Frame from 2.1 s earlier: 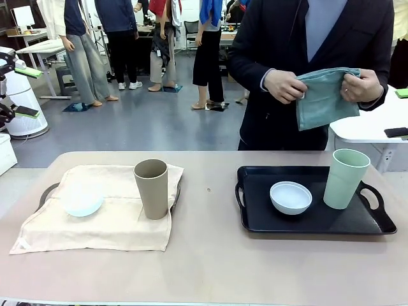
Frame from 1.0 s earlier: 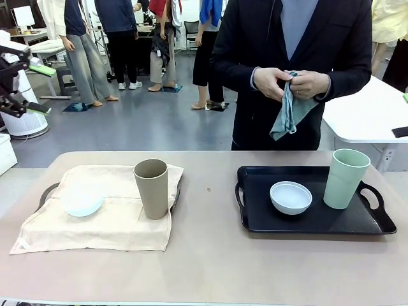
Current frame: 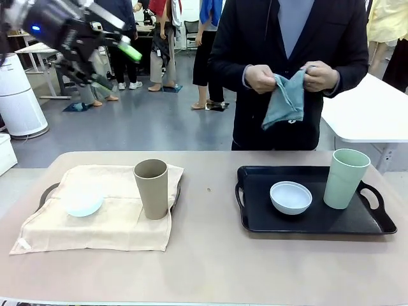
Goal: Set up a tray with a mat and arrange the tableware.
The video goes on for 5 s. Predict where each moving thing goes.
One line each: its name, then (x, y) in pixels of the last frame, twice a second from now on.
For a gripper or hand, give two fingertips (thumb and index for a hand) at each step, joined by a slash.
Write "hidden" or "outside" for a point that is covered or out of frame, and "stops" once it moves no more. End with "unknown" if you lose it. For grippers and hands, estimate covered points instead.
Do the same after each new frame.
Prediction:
teal cloth mat: (285, 99) (265, 108) (251, 105) (258, 94) (260, 101) (262, 107) (265, 110) (270, 106) (272, 103) (281, 91) (285, 78)
light green cup: (346, 178) (346, 178) (346, 178) (346, 178) (346, 178) (346, 178) (346, 178) (345, 179) (341, 179) (337, 178) (335, 177)
hand on the left: (274, 76)/(276, 83) (225, 59)/(228, 66) (236, 45)/(238, 51) (261, 42)/(261, 49) (258, 58)/(259, 68) (267, 60)/(267, 68) (273, 62)/(273, 67) (273, 62)/(274, 68) (264, 57)/(264, 63) (240, 40)/(243, 47) (232, 24)/(235, 32)
hand on the right: (302, 68)/(306, 71) (305, 103)/(306, 113) (283, 118)/(284, 126) (278, 60)/(274, 64) (291, 45)/(281, 53) (282, 55)/(280, 62) (275, 63)/(280, 70) (275, 62)/(279, 69) (291, 55)/(293, 62) (332, 36)/(335, 43) (350, 19)/(355, 26)
robot's left gripper: (138, 61)/(116, 89) (184, 65)/(157, 91) (178, 69)/(150, 94) (223, 112)/(186, 120) (228, 116)/(192, 124) (251, 156)/(216, 159) (266, 158)/(231, 160) (276, 172)/(241, 173) (276, 173)/(244, 175) (280, 188)/(249, 189) (282, 188)/(251, 189)
robot's right gripper: outside outside outside (400, 149)/outside (399, 150)/outside (362, 161)/(382, 180) (362, 166)/(383, 185) (356, 166)/(378, 185) (345, 175)/(366, 194) (335, 171)/(350, 191) (329, 177)/(343, 196)

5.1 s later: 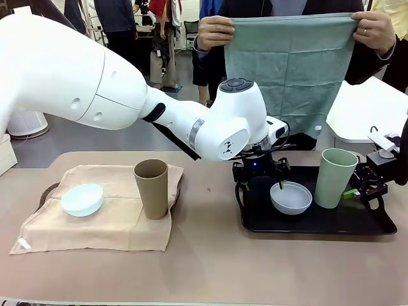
teal cloth mat: (286, 75) (287, 86) (287, 99) (287, 102) (286, 107) (286, 106) (286, 105) (286, 103) (281, 97) (277, 91) (278, 89)
white bowl: (291, 198) (291, 198) (291, 198) (291, 198) (291, 198) (291, 198) (291, 198) (291, 198) (291, 196) (291, 195) (294, 170)
light green cup: (335, 177) (334, 177) (335, 178) (336, 180) (337, 182) (337, 183) (338, 184) (339, 185) (340, 184) (341, 184) (340, 177)
hand on the left: (231, 21)/(234, 29) (244, 34)/(242, 42) (274, 43)/(272, 50) (276, 45)/(275, 52) (290, 52)/(291, 56) (285, 63)/(286, 67) (281, 73)/(281, 79) (276, 84)/(275, 90) (251, 68)/(252, 74) (227, 53)/(229, 59) outside
hand on the right: (353, 16)/(358, 23) (343, 29)/(345, 40) (317, 46)/(312, 48) (313, 50)/(307, 52) (300, 54)/(296, 57) (299, 52)/(295, 57) (298, 51)/(294, 57) (298, 50)/(293, 57) (318, 43)/(314, 52) (339, 37)/(335, 47) (348, 39)/(341, 45)
robot's left gripper: (281, 187)/(251, 188) (280, 186)/(251, 187) (284, 191)/(255, 193) (287, 195)/(265, 196) (289, 194)/(262, 196) (288, 194)/(261, 196) (287, 193)/(260, 195) (282, 194)/(265, 196) (278, 195)/(268, 196) (273, 196)/(272, 196) (274, 177)/(273, 177)
robot's right gripper: (329, 177)/(343, 196) (324, 175)/(340, 194) (325, 173)/(341, 193) (327, 171)/(344, 191) (327, 171)/(345, 191) (326, 171)/(343, 190) (326, 172)/(345, 191) (331, 183)/(334, 186) (329, 178)/(340, 188) (329, 174)/(347, 191) (329, 171)/(346, 187)

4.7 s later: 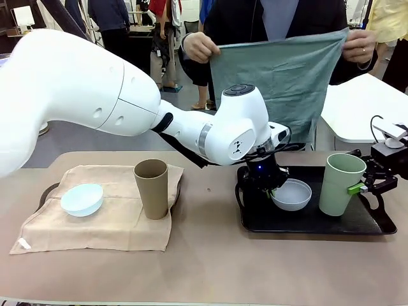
teal cloth mat: (275, 88) (280, 89) (290, 78) (290, 73) (298, 118) (303, 157) (309, 193) (313, 203) (315, 209) stops
white bowl: (291, 194) (296, 154) (294, 161) (296, 143) (290, 115) stops
light green cup: (341, 184) (339, 173) (339, 176) (360, 154) (390, 135) stops
hand on the left: (217, 47)/(220, 52) outside outside outside (229, 83)/(228, 93) (239, 154)/(239, 162) (249, 206)/(253, 216) (239, 196)/(242, 207) (231, 185)/(231, 196) (224, 171)/(221, 179) (216, 157)/(211, 163)
hand on the right: (347, 34)/(343, 45) (348, 42)/(340, 46) (354, 27)/(348, 34) (361, 26)/(356, 34) (379, 83)/(374, 96) (386, 153)/(383, 163) (392, 210)/(400, 217) (398, 207)/(404, 216) (391, 192)/(394, 202) (363, 160)/(365, 169) (336, 128)/(335, 136)
robot's left gripper: (273, 195)/(272, 195) (272, 157)/(270, 157) (270, 163)/(269, 163) (271, 148)/(269, 148) (264, 117)/(262, 117) stops
robot's right gripper: (331, 174)/(348, 191) (329, 164)/(344, 180) (329, 167)/(343, 183) (346, 146)/(363, 165) (382, 123)/(401, 146) stops

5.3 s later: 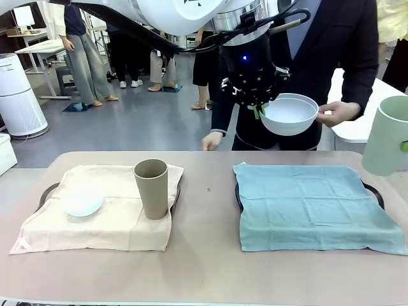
white bowl: (289, 114) (288, 117) (279, 149) (280, 159) (278, 169) (274, 180) (270, 191) (266, 191) stops
light green cup: (388, 135) (387, 137) (365, 146) (354, 157) (349, 165) (347, 173) (344, 180) stops
hand on the left: (212, 149)/(205, 153) (256, 145)/(250, 151) (304, 102)/(302, 110) outside outside outside (312, 55)/(310, 62) (321, 75)/(320, 85) (321, 75)/(321, 83) (309, 87)/(309, 94) (276, 115)/(277, 122)
hand on the right: (319, 108)/(317, 117) (291, 134)/(282, 141) (302, 137)/(304, 149) (312, 139)/(314, 149) outside outside outside outside (365, 120)/(366, 131) (320, 125)/(318, 135) (313, 137)/(311, 147)
robot's left gripper: (262, 115)/(260, 115) (262, 116)/(260, 116) (257, 153)/(255, 153) (260, 159)/(259, 159) (258, 175)/(256, 175) (257, 181)/(256, 181) (264, 185)/(247, 183) (268, 187)/(247, 185) (272, 186)/(243, 183) (278, 178)/(247, 176) (256, 168)/(223, 164)
robot's right gripper: (382, 122)/(401, 146) (381, 123)/(401, 146) (348, 137)/(363, 160) (341, 146)/(355, 168) (336, 164)/(349, 183) (334, 171)/(347, 189) (335, 171)/(348, 189) (335, 171)/(350, 190) (335, 174)/(350, 193) (350, 179)/(364, 198) (400, 169)/outside

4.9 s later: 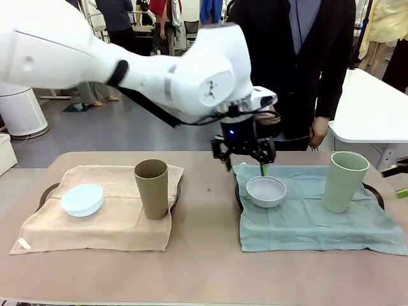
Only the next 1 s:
hand on the left: (278, 114)/(279, 120) (266, 120)/(269, 128) (273, 119)/(275, 128)
robot's left gripper: (264, 174)/(232, 170) (231, 148)/(194, 141) (231, 149)/(194, 143)
robot's right gripper: (383, 175)/(396, 194) outside outside

